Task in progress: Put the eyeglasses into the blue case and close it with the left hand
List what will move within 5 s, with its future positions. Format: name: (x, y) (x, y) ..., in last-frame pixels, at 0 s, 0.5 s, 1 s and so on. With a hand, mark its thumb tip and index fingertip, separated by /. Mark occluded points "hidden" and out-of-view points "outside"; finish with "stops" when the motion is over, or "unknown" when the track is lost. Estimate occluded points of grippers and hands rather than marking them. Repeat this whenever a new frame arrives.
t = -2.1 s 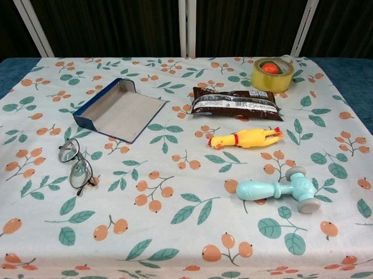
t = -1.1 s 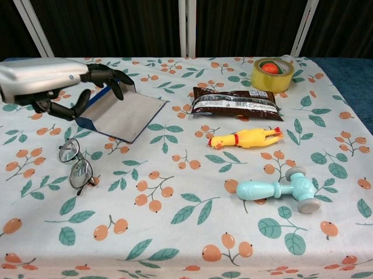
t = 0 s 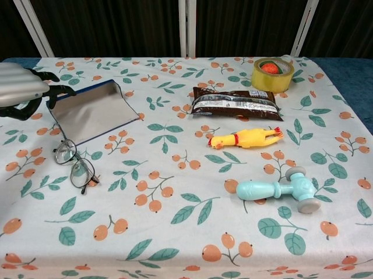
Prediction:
blue eyeglass case: (92, 113) (72, 112) stops
wire-frame eyeglasses: (76, 165) (73, 165) (73, 165) (73, 165) (73, 165) (73, 165) (73, 165) (72, 160) (76, 141) (79, 115) (67, 107)
left robot hand: (40, 98)/(51, 108) (26, 96)/(41, 96) (27, 133)/(60, 96) (44, 166)/(80, 132) (61, 165)/(88, 145) (73, 162)/(83, 155) (74, 161)/(78, 157) (70, 155)/(73, 152) (72, 137)/(75, 134) (73, 113)/(76, 110) (62, 108)/(65, 105)

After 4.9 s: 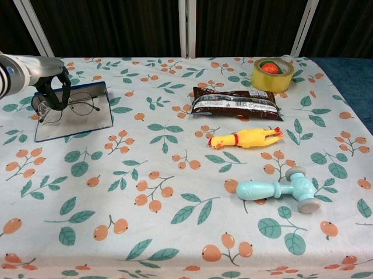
blue eyeglass case: (72, 112) (72, 112) (72, 112) (72, 112) (72, 112) (72, 112) (72, 112) (72, 112) (72, 112) (72, 109) (71, 102)
wire-frame eyeglasses: (67, 107) (68, 105) (76, 105) (76, 105) (76, 105) (76, 105) (74, 101) (74, 99) (73, 99) (74, 98) (75, 95)
left robot hand: (61, 109)/(64, 106) (64, 106)/(67, 103) (69, 98)/(75, 94) (74, 84)/(82, 83) (82, 103)/(91, 109) (80, 102)/(87, 106) (77, 103)/(84, 105) (65, 96)/(72, 98) (66, 115)/(78, 102) (71, 136)/(82, 107) (76, 123)/(78, 112)

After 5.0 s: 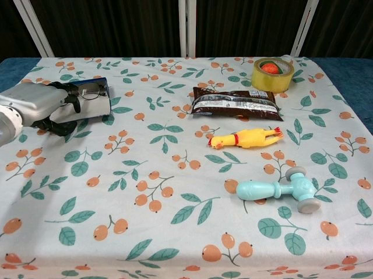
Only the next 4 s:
blue eyeglass case: (71, 102) (71, 101) (75, 106) (67, 119) (61, 117) (71, 117) (71, 122) (65, 135) (63, 140)
wire-frame eyeglasses: (75, 95) (75, 96) hidden (80, 124) (71, 127) hidden hidden hidden hidden
left robot hand: (76, 123)/(78, 112) (65, 109)/(72, 96) (69, 108)/(73, 95) (47, 113)/(53, 99) (45, 103)/(51, 91) (66, 97)/(73, 90) (73, 98)/(80, 92) (74, 109)/(81, 80) (69, 100)/(68, 44)

